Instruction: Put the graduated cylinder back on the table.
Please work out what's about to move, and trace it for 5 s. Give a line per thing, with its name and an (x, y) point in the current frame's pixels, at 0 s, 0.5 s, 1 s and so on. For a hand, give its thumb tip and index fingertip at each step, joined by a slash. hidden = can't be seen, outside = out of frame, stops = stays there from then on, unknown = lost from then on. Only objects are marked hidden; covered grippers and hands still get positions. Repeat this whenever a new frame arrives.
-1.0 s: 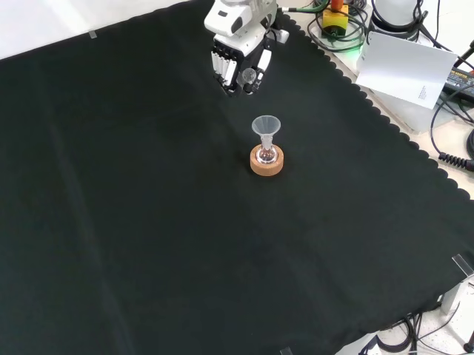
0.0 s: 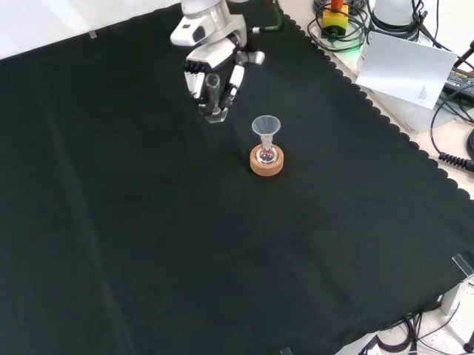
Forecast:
clear graduated cylinder: (214, 100) (194, 119) (184, 131) (175, 140) stops
white robot hand: (224, 105)/(206, 109) (203, 123)/(184, 127) (194, 134)/(174, 138) (185, 142)/(166, 147) (183, 144)/(164, 148) (183, 145)/(160, 149) (184, 145)/(155, 149) (186, 145)/(149, 149) (189, 138)/(142, 140) (194, 118)/(141, 116) (200, 100)/(145, 94)

